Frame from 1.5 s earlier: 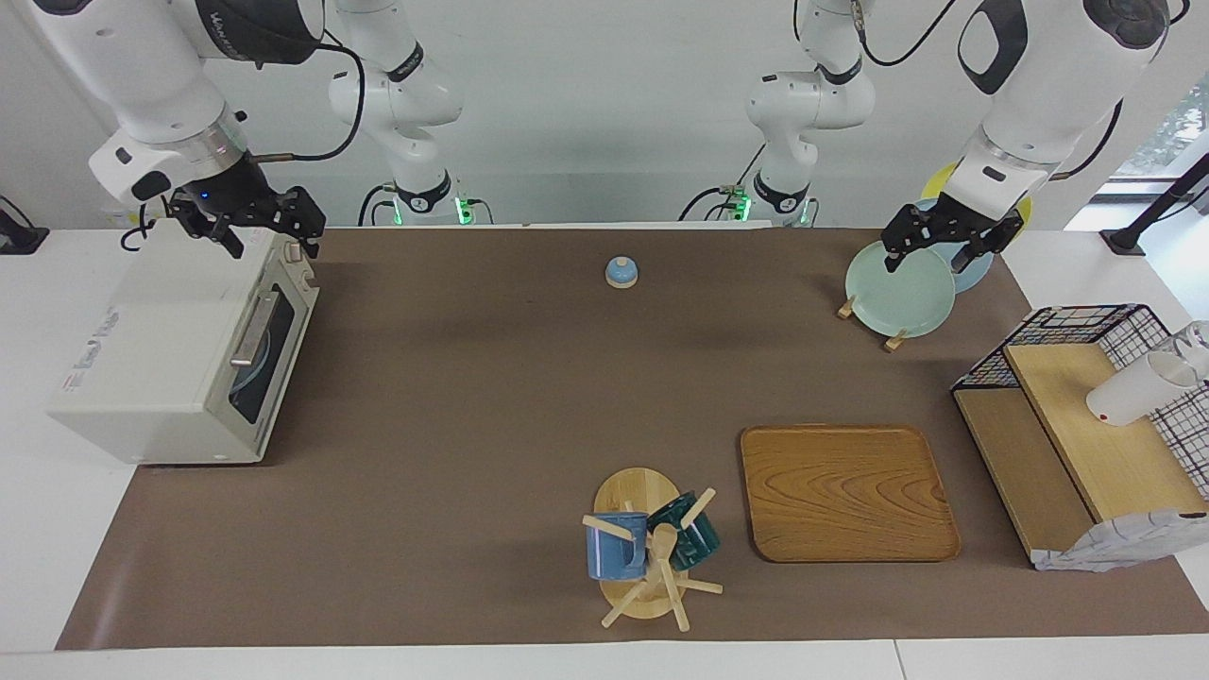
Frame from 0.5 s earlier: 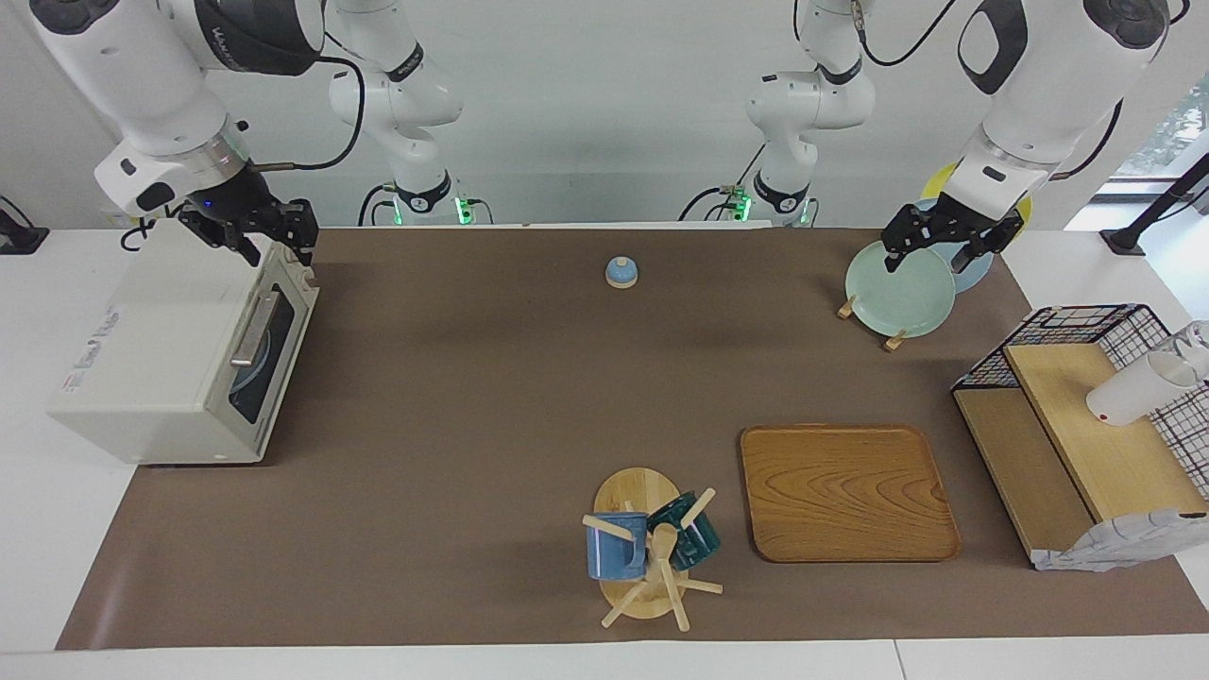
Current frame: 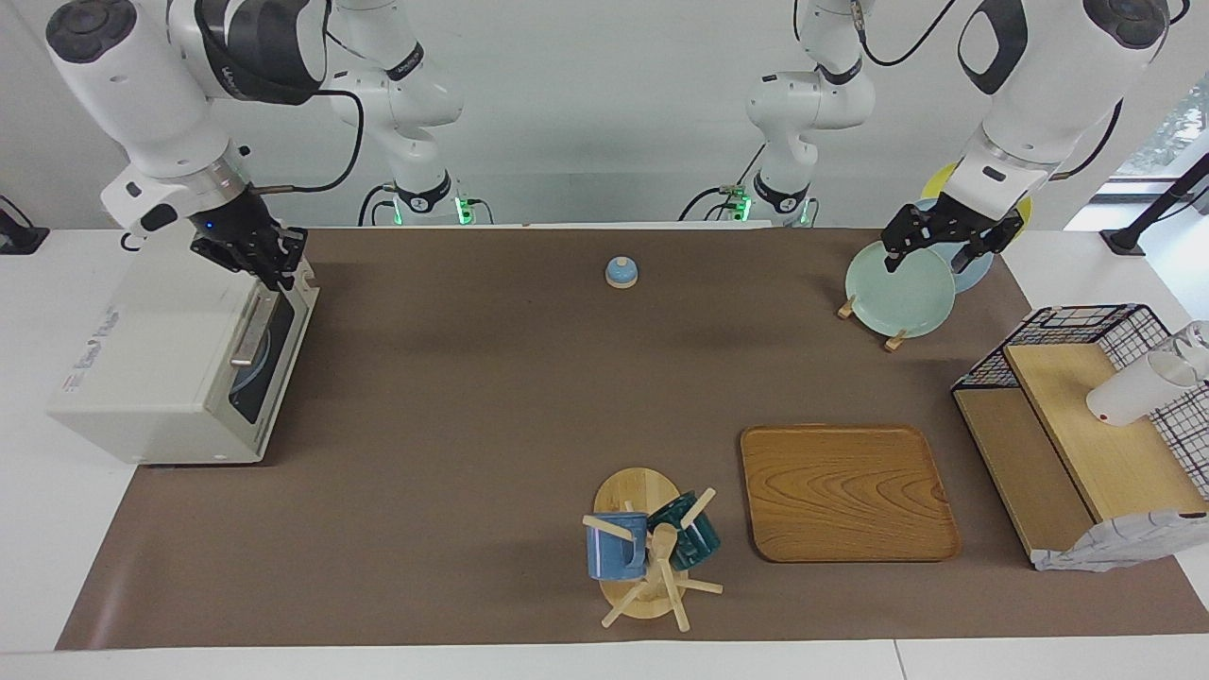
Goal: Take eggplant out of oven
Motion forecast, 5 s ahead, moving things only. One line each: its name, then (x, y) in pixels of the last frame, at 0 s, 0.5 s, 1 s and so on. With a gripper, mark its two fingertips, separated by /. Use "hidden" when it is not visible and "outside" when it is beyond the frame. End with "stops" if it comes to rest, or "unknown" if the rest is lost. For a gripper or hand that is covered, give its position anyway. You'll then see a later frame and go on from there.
oven door with glass window: (266, 355) (266, 355) (266, 355) (273, 359) (297, 367) (316, 375) (327, 382) stops
robot's right gripper: (270, 300)/(271, 300) (264, 317)/(265, 317) (264, 319)/(264, 319) (289, 326)/(289, 326) (337, 344)/(337, 344) (369, 382)/(369, 382) (385, 402)/(386, 402) (406, 393)/(407, 393) (345, 357)/(370, 358) (337, 360)/(361, 360) (312, 360)/(337, 359)

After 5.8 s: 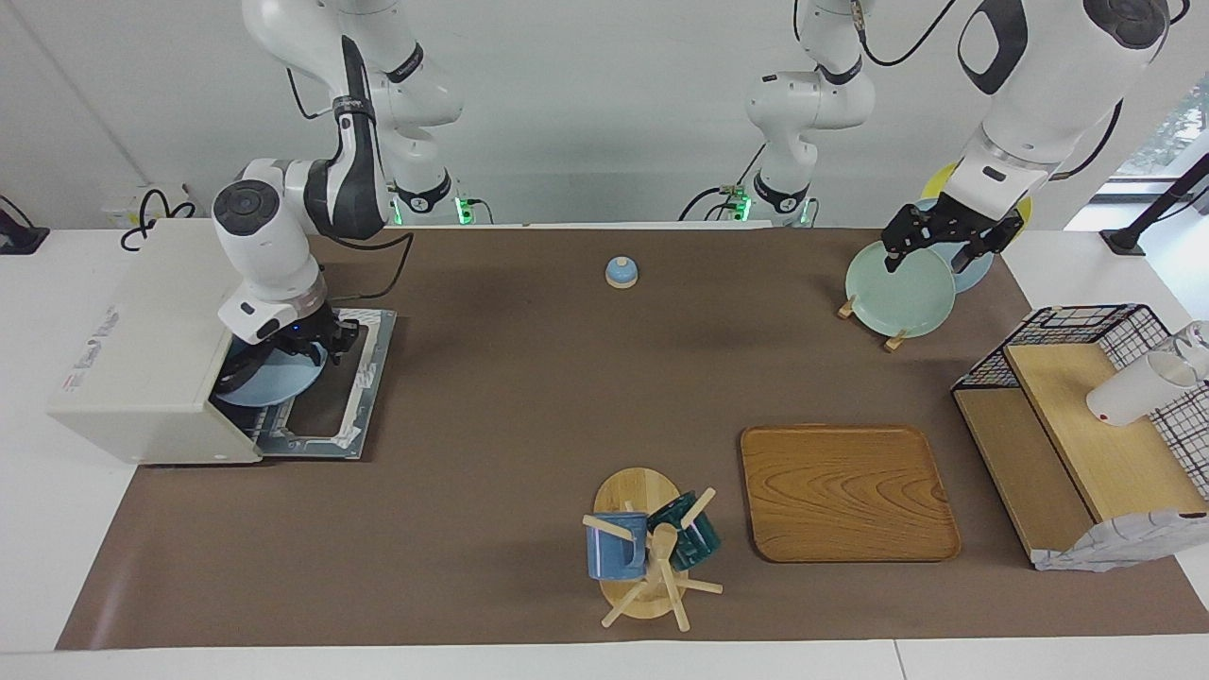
light blue plate: (266, 357) (283, 362) (318, 364) (428, 364) (583, 370) (625, 373) stops
dark purple eggplant: (247, 353) (264, 361) (300, 365) (411, 364) (566, 368) (607, 371) (621, 379) stops
robot's left gripper: (895, 266)/(957, 265) (895, 266)/(957, 265) (895, 266)/(957, 265) (896, 266)/(957, 265) (896, 266)/(957, 265) (895, 266)/(957, 265) (896, 266)/(957, 265) (896, 266)/(957, 265) (896, 266)/(957, 265) (870, 265)/(933, 267) (768, 284)/(827, 290)
robot's right gripper: (317, 362)/(337, 361) (325, 355)/(328, 355) (388, 343)/(389, 343) (500, 330)/(502, 330) (631, 356)/(633, 356) (672, 360)/(673, 360) (664, 367)/(686, 364) (583, 371)/(584, 371) (447, 385)/(448, 385) (408, 385)/(408, 385) (392, 387)/(393, 388)

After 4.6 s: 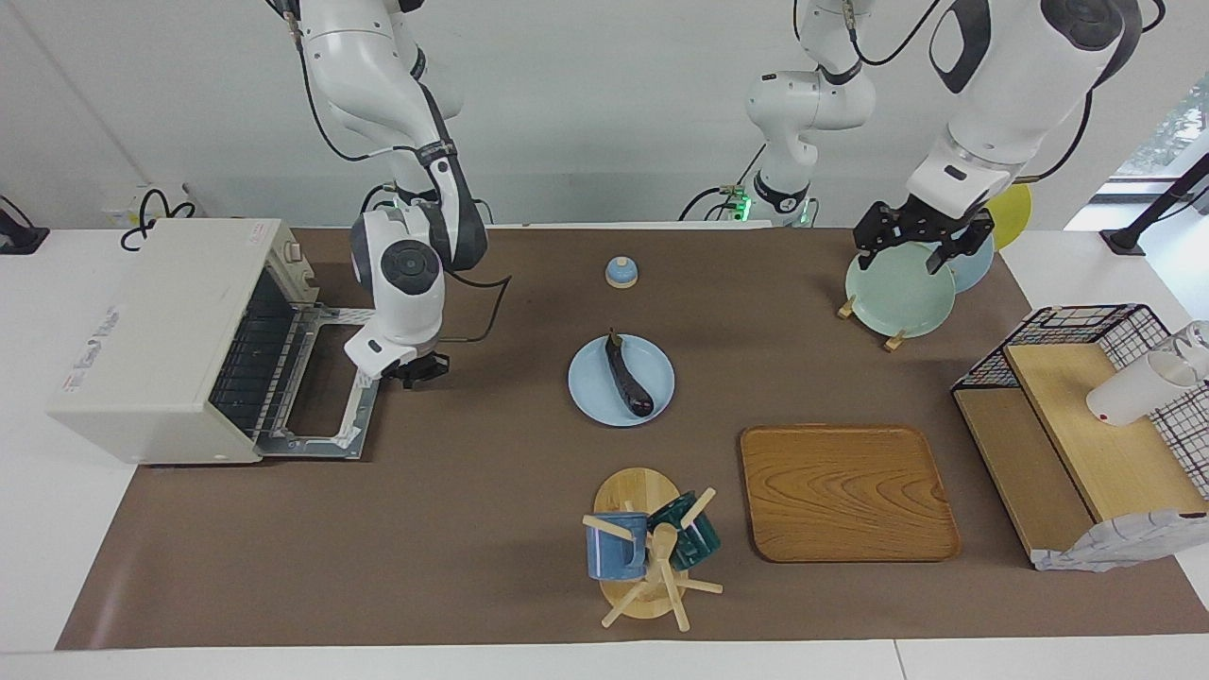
oven door with glass window: (329, 382) (329, 382) (327, 382) (316, 376) (291, 365) (272, 357) stops
dark purple eggplant: (627, 378) (627, 378) (627, 378) (627, 378) (627, 378) (628, 380) (670, 391) (774, 417) (842, 451) (854, 472) (858, 481)
robot's left gripper: (850, 264)/(913, 268) (736, 298)/(794, 304) (650, 347)/(703, 356) (615, 373)/(664, 379) (602, 379)/(648, 382) (611, 384)/(636, 385) (645, 386)/(659, 386) (758, 415)/(773, 413) (831, 448)/(845, 445) (843, 473)/(857, 472) (845, 475)/(860, 474)
robot's right gripper: (402, 387)/(403, 387) (389, 388)/(390, 388) (382, 388)/(383, 388) (371, 374)/(372, 374) (324, 349)/(325, 349) (269, 329)/(270, 329) (273, 295)/(273, 295) (271, 289)/(298, 286) (245, 267)/(316, 260) stops

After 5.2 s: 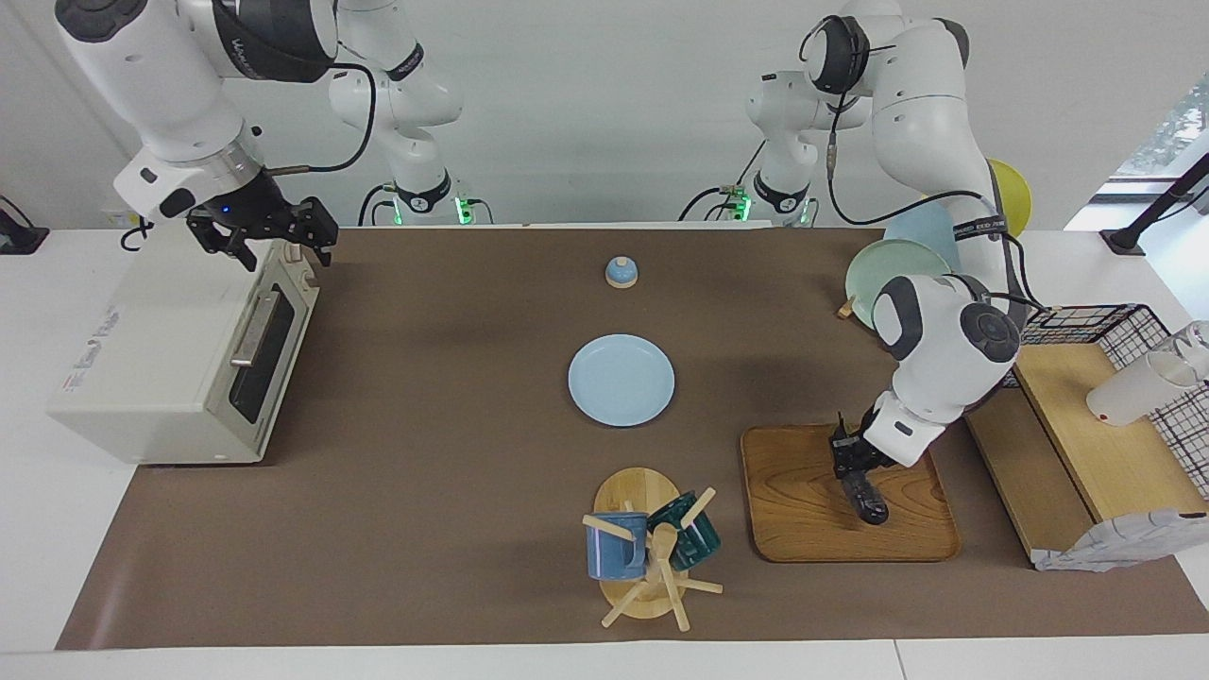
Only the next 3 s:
robot's left gripper: (845, 475)/(860, 474) (831, 464)/(880, 463) (868, 416)/(923, 415) (902, 341)/(962, 339) (895, 284)/(955, 283) (889, 270)/(948, 269) (895, 251)/(958, 249)

